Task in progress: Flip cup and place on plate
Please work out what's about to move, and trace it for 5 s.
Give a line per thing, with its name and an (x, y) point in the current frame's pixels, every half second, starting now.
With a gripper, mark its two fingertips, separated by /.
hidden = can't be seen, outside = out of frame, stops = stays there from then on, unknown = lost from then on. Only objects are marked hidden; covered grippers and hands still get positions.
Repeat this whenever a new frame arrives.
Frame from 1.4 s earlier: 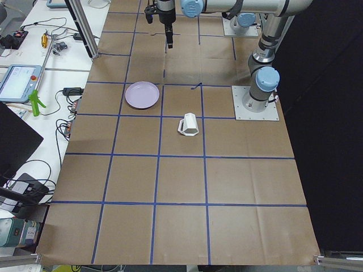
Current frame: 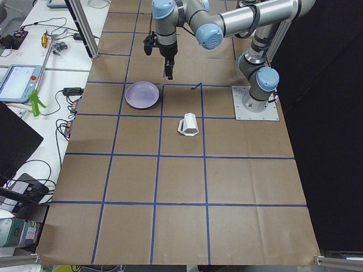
white faceted cup: (189, 125) (189, 125) (189, 125) (189, 125) (188, 124) (186, 122) (183, 120) (182, 119) hidden hidden (144, 85)
black robot gripper: (170, 79)/(170, 75) (177, 108)/(177, 104) (182, 113)/(182, 112) (186, 117)/(186, 119) (189, 120)/(189, 125) (187, 118)/(187, 123) (184, 117)/(185, 121) (178, 110)/(179, 113) (167, 96)/(167, 98) (154, 84)/(153, 85) (145, 76)/(144, 76)

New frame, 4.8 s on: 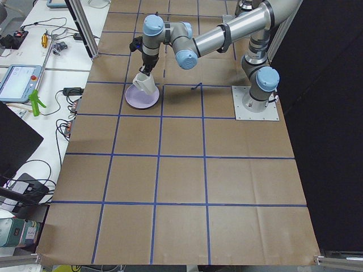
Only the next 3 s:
black robot gripper: (146, 75)/(144, 75) (145, 78)/(143, 78) (144, 81)/(142, 79) (144, 84)/(141, 80) (148, 73)/(146, 69) (153, 60)/(151, 56) (159, 48)/(156, 44)

